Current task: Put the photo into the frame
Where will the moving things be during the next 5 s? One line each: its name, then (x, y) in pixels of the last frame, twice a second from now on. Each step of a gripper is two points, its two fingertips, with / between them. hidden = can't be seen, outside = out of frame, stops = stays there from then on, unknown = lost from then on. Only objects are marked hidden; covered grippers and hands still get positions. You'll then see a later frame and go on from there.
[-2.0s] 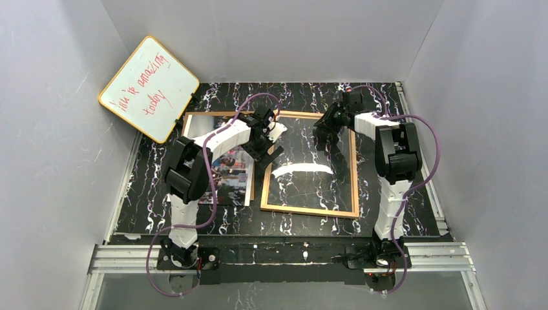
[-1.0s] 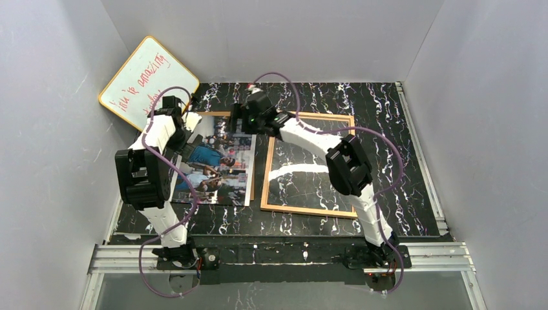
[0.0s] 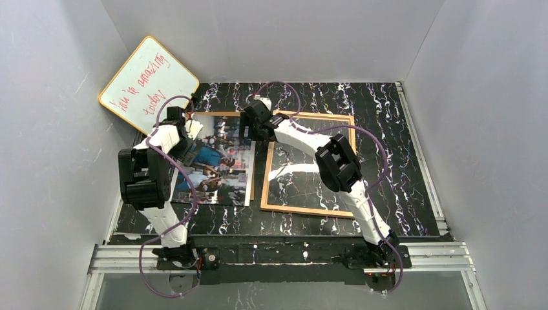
photo print with white back: (216, 160) (216, 160) (216, 159) (215, 159) (214, 158) (223, 154) (294, 131) (349, 125) (352, 153) (323, 171) (318, 165)
robot's left gripper: (165, 152)/(185, 164) (170, 152)/(189, 165) (172, 151)/(191, 165) (172, 151)/(190, 165) (172, 151)/(190, 165) (173, 151)/(191, 164) (170, 133)/(191, 144) (179, 144)/(200, 155) stops
robot's right gripper: (243, 137)/(262, 138) (244, 133)/(260, 137) (241, 132)/(256, 136) (240, 132)/(254, 134) (230, 136)/(244, 136) (239, 136)/(239, 136) (287, 99)/(287, 99) (385, 81)/(385, 81) (317, 130)/(317, 130) (298, 137)/(298, 137) (297, 132)/(297, 132)

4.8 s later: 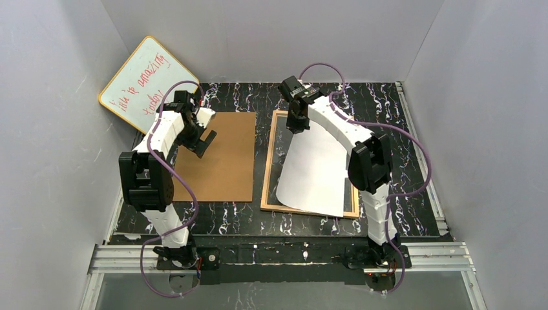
robot's left gripper: (181, 145)/(201, 157) (180, 145)/(201, 157) (180, 145)/(201, 157) (180, 145)/(201, 157) (201, 143)/(220, 157) (221, 149)/(239, 163) stops
robot's right gripper: (296, 132)/(296, 132) (298, 132)/(298, 132) (295, 135)/(298, 135) (280, 134)/(302, 137) (299, 110)/(314, 115) (306, 114)/(314, 117) (309, 119)/(316, 121) (310, 120)/(316, 122) (307, 119)/(313, 121) (293, 112)/(300, 114) (295, 118)/(300, 120)

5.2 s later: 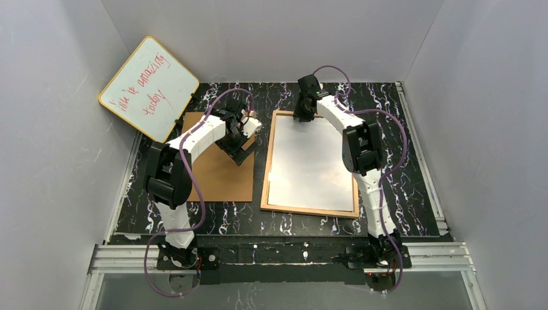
photo print with white back: (312, 163) (312, 163) (312, 163) (312, 163) (312, 163) (303, 157) (299, 158) (297, 158) (292, 158) (292, 162) (293, 169)
wooden picture frame: (312, 163) (312, 163) (312, 163) (312, 163) (312, 163) (304, 156) (297, 148) (295, 146) (290, 145) (281, 142) (270, 141)
brown backing board: (216, 157) (216, 157) (216, 157) (216, 157) (216, 157) (214, 157) (211, 157) (209, 157) (203, 158) stops
robot's left gripper: (223, 149)/(240, 164) (223, 149)/(240, 165) (235, 158)/(251, 174) (247, 162)/(264, 173) (256, 163)/(267, 170) (257, 161)/(266, 168) (255, 163)/(263, 168) (253, 163)/(262, 169) (247, 163)/(256, 168) stops
robot's right gripper: (296, 119)/(301, 121) (296, 118)/(301, 120) (318, 110)/(334, 118) (339, 129)/(357, 140) (342, 152)/(360, 165) (336, 144)/(348, 158) (335, 122)/(338, 135) (329, 120)/(335, 131) (320, 118)/(327, 127) (311, 115)/(311, 124) (290, 112)/(287, 121)

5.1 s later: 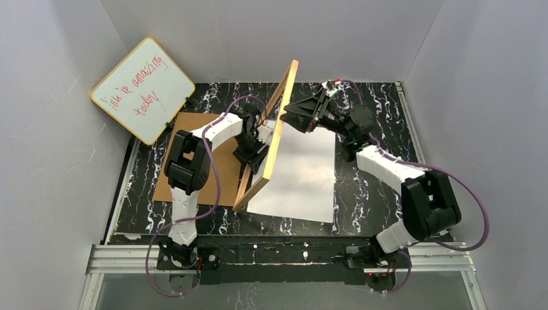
photo print with white back: (294, 171) (296, 173) (299, 175) (301, 176) (301, 176) (301, 176) (315, 166) (323, 160) stops
wooden picture frame: (267, 140) (264, 138) (261, 135) (259, 133) (264, 134) (274, 136) (292, 118) (328, 107) (366, 117) (376, 136) (379, 147)
robot's left gripper: (247, 166)/(257, 173) (251, 142)/(266, 153) (254, 143)/(268, 152) (257, 136)/(271, 145) (260, 131)/(277, 141) (267, 132)/(286, 144) (263, 123)/(284, 138) (243, 118)/(264, 132) (247, 132)/(266, 147) (245, 149)/(263, 163) (250, 161)/(270, 171)
robot's right gripper: (283, 108)/(280, 117) (267, 102)/(264, 111) (257, 93)/(259, 106) (260, 123)/(271, 137) (260, 124)/(270, 137) (255, 130)/(266, 142) (259, 131)/(262, 134) (294, 105)/(298, 108) (331, 105)/(334, 108) (333, 134)/(337, 137) (333, 161)/(337, 164)

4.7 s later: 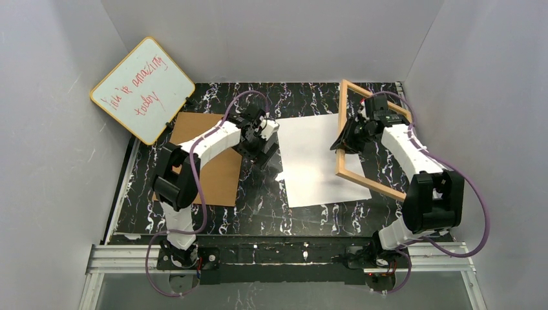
photo print with white back: (323, 160) (323, 160) (323, 160) (323, 160) (323, 160) (323, 160) (322, 160) (320, 161) (307, 160) (289, 159) (291, 159)
wooden picture frame: (378, 141) (379, 152) (380, 153) (383, 155) (379, 156) (374, 145) (377, 131) (380, 129) (382, 128) (382, 129) (384, 132)
clear glazing sheet: (303, 167) (303, 167) (303, 167) (303, 167) (303, 167) (303, 167) (303, 167) (302, 167) (298, 165) (290, 163) (290, 163)
robot's left gripper: (245, 156)/(264, 169) (256, 161)/(276, 170) (249, 149)/(267, 164) (225, 147)/(242, 163) (234, 153)/(251, 169) (277, 139)/(286, 160) (305, 151)/(299, 175) (331, 158)/(327, 181) (295, 157)/(294, 180) (295, 139)/(300, 161) (331, 155)/(341, 174)
robot's right gripper: (332, 149)/(336, 151) (333, 161)/(337, 163) (333, 160)/(337, 163) (337, 166)/(341, 169) (331, 169)/(335, 171) (323, 139)/(327, 142) (349, 122)/(351, 126) (354, 119)/(355, 123) stops

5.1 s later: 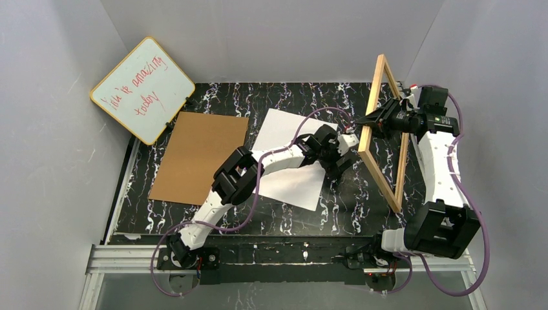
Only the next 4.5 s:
photo print with white back: (291, 158) (284, 156) (278, 154) stops
wooden picture frame: (384, 133) (381, 140) (379, 154) (378, 167) stops
clear glazing sheet: (290, 163) (284, 159) (280, 157) stops
robot's left gripper: (331, 153)/(342, 173) (311, 135)/(324, 153) (296, 131)/(310, 149) (260, 127)/(274, 145) (237, 136)/(249, 154) (227, 143)/(239, 161) stops
robot's right gripper: (356, 122)/(357, 126) (349, 132)/(351, 136) (329, 167)/(334, 169) (326, 186)/(333, 188) (317, 161)/(337, 168) (304, 158)/(323, 167) (306, 162)/(325, 170) (298, 161)/(313, 173) (300, 158)/(317, 170) (307, 175)/(325, 186)

